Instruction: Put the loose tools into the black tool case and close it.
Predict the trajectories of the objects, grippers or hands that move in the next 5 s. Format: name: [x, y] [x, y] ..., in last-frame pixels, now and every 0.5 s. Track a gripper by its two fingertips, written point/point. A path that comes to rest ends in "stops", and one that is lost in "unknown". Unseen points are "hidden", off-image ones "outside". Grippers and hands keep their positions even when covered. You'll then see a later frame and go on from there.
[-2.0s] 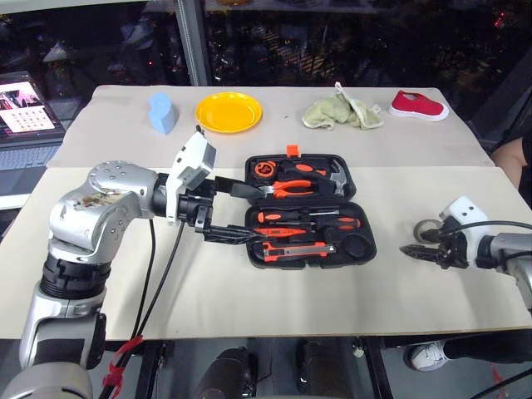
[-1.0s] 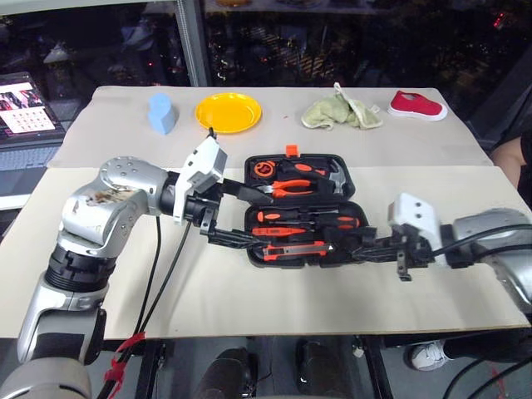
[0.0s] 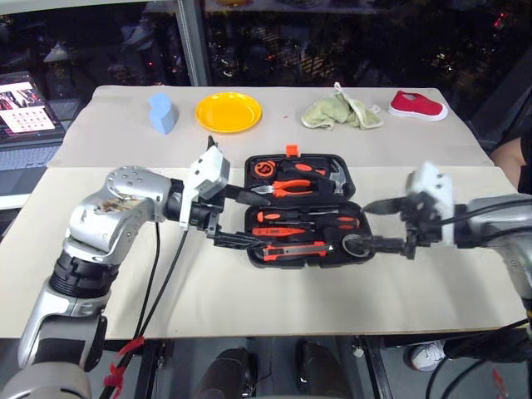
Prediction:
black tape roll: [356, 245] [356, 245] [356, 245] [356, 252] [355, 265] [352, 276] [349, 285] stops
black tool case: [307, 211] [307, 211] [307, 211] [306, 216] [304, 227] [301, 235] [298, 241] stops
left gripper: [271, 203]/[269, 244] [230, 203]/[237, 214] [241, 222]/[243, 225] [242, 230]/[243, 234] [233, 237]/[236, 243] [218, 229]/[226, 240] [213, 209]/[231, 220] [239, 207]/[245, 211] [244, 207]/[247, 210] [244, 205]/[245, 209] [238, 204]/[239, 208]
right gripper: [362, 209]/[352, 242] [411, 211]/[399, 216] [378, 216]/[376, 219] [369, 224]/[366, 226] [374, 234]/[370, 239] [386, 236]/[376, 243] [400, 210]/[379, 223] [364, 205]/[360, 210] [351, 208]/[350, 212] [342, 214]/[341, 217] [347, 209]/[346, 213]

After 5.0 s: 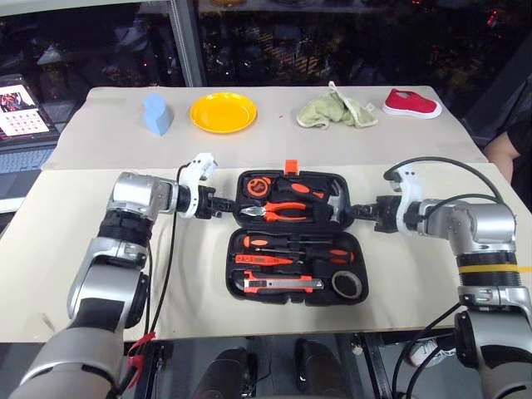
black tape roll: [347, 284] [358, 265] [347, 275] [334, 286] hidden hidden hidden hidden hidden hidden hidden
black tool case: [296, 238] [309, 209] [306, 216] [301, 227] [291, 256] [292, 263] [299, 263] [318, 248] [316, 247] stops
left gripper: [238, 204]/[239, 208] [248, 185]/[250, 188] [246, 189]/[249, 192] [241, 193]/[244, 197] [192, 209]/[211, 226] [206, 213]/[218, 228] [256, 209]/[257, 213] [254, 230]/[253, 234] [319, 247]/[318, 251] stops
right gripper: [347, 209]/[346, 213] [364, 186]/[362, 190] [365, 202]/[362, 205] [364, 220]/[360, 223] [370, 273]/[358, 296] [354, 311]/[347, 334] [329, 323]/[327, 327] [361, 268]/[358, 271] [362, 285]/[359, 288] [343, 277]/[341, 281] [336, 284]/[333, 287]

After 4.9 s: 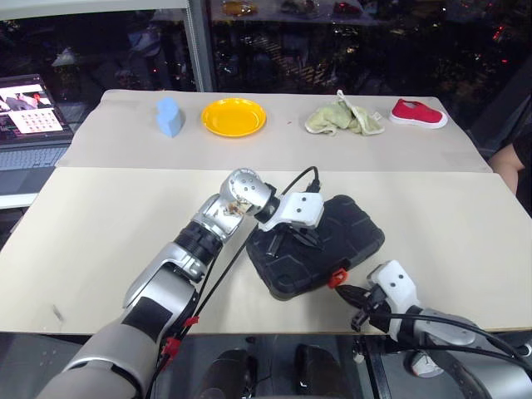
black tool case: [316, 247] [308, 243] stops
right gripper: [337, 286]/[334, 289] [334, 274]/[331, 278] [337, 260]/[334, 263] [334, 276]/[332, 280] [335, 276]/[333, 278] [343, 276]/[337, 279] [346, 269]/[329, 277] [343, 266]/[323, 274] [339, 267]/[323, 274] [341, 266]/[329, 272] [346, 267]/[329, 278]

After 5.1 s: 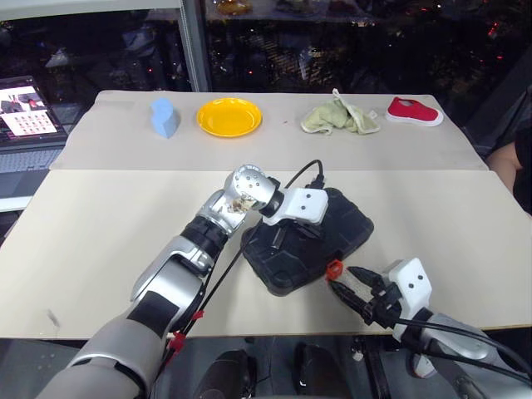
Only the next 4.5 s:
right gripper: [347, 268]/[327, 280] [348, 265]/[327, 277] [341, 267]/[326, 274] [346, 269]/[331, 276] [349, 271]/[334, 278] [351, 268]/[334, 278] [352, 259]/[328, 278] [348, 272]/[342, 278] [342, 269]/[339, 272] [337, 261]/[334, 264]

